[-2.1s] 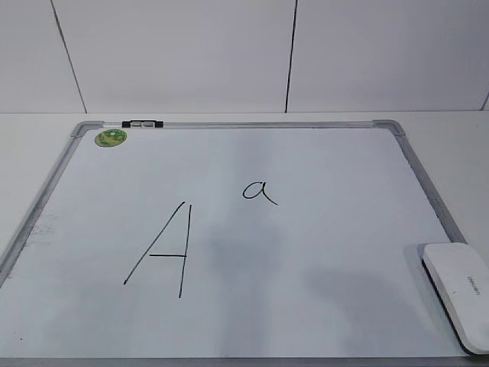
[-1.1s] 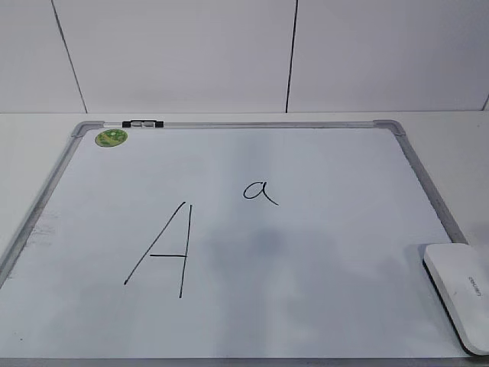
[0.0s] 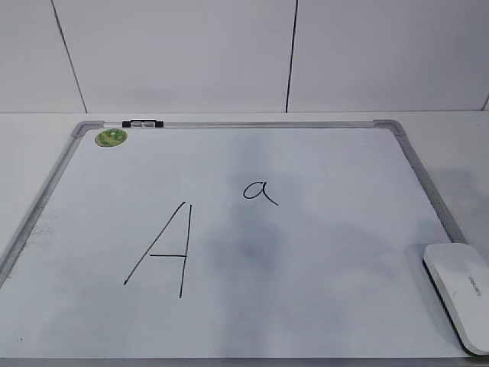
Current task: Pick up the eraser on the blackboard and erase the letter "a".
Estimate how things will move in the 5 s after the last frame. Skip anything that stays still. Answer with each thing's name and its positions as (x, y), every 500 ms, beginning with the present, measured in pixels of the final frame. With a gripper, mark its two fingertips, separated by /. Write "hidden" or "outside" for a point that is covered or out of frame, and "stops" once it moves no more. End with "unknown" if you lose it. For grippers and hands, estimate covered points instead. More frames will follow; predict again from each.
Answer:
white eraser: (463, 296) (463, 296) (463, 296) (463, 296) (463, 296) (463, 296) (463, 296) (463, 296) (463, 296) (465, 295) (463, 269)
robot's right gripper: outside outside (487, 297)/outside (471, 305)/outside (451, 299)/outside (448, 297)/outside (444, 301)/outside (439, 309)/outside (444, 308)/outside (445, 308)/outside (450, 285)/outside

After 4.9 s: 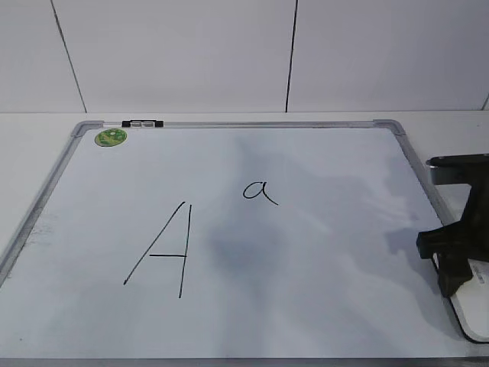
white eraser: (467, 287) (449, 214) (386, 187) (366, 211) (370, 210) (369, 204) (367, 192) (364, 196) stops
robot's left gripper: outside outside outside outside outside (21, 182)/(40, 181) (65, 178)/(80, 176) (68, 170)/(82, 169) (67, 182)/(79, 181) (71, 188)/(82, 187) (74, 196)/(85, 195)
robot's right gripper: (451, 298)/outside (424, 220)/(473, 214) (358, 190)/(403, 178) (339, 218)/(382, 201) (343, 217)/(385, 199) (342, 208)/(383, 189) (341, 199)/(382, 180) (340, 202)/(381, 183) stops

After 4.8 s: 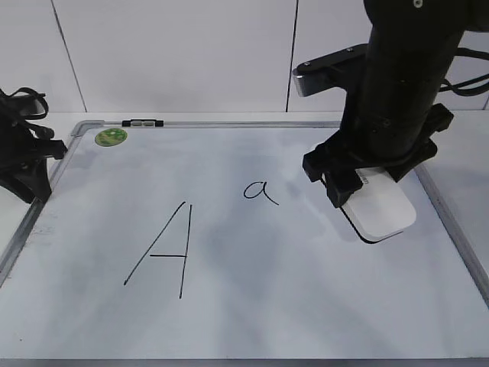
white eraser: (364, 196) (364, 196) (333, 187) (309, 178) (303, 176) (296, 173) (295, 174) (296, 177) (297, 183) (298, 189) (287, 194)
robot's right gripper: (340, 203)/(381, 184) (340, 203)/(381, 184) (324, 197)/(362, 177) (274, 189)/(307, 171) (274, 181)/(306, 169) (278, 178)/(310, 167) (274, 178)/(306, 168) (277, 179)/(308, 167) (281, 188)/(311, 176) (280, 197)/(310, 184) (277, 199)/(306, 186)

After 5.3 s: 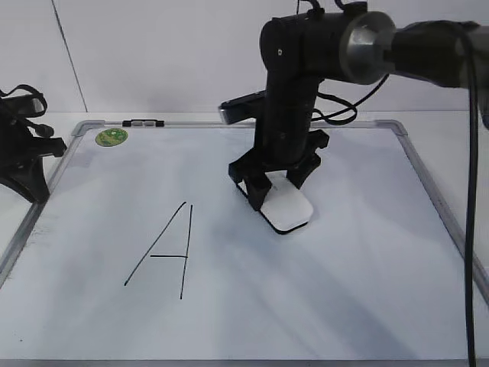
white eraser: (274, 200) (264, 206) (294, 189) (292, 191) (271, 202) (245, 215) (259, 193) (284, 164) (308, 134) (370, 77) (427, 97)
robot's right gripper: (256, 209)/(285, 194) (247, 214)/(277, 198) (280, 197)/(310, 185) (273, 201)/(303, 188) (249, 214)/(278, 197) (222, 228)/(252, 210) (227, 225)/(258, 207) (268, 202)/(298, 190) (290, 138)/(325, 126) (344, 74)/(386, 64) (415, 93)/(459, 86)

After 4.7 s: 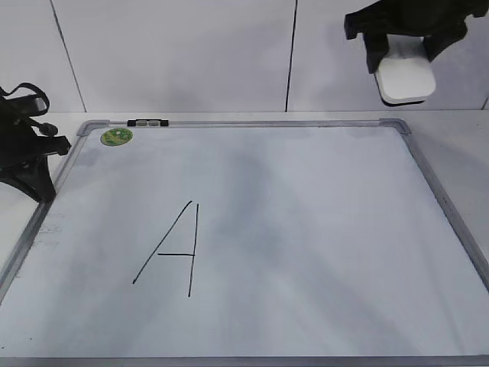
white eraser: (401, 60) (446, 126) (449, 181) (442, 197) (434, 204) (427, 204) stops
robot's left gripper: (87, 195)/(89, 195) (86, 196)/(89, 195) (87, 195)/(89, 195) (87, 196)/(89, 195) (87, 196)/(89, 195) (87, 196)/(89, 195) (87, 196)/(90, 195) (77, 190)/(97, 186) (21, 93)/(46, 90) outside outside
robot's right gripper: (377, 69)/(420, 60) (421, 137)/(464, 131) (427, 185)/(469, 181) (418, 210)/(457, 206) (416, 211)/(455, 207) (408, 207)/(447, 204) (403, 204)/(451, 200) (404, 189)/(453, 186) (409, 125)/(460, 124) (448, 26)/outside outside

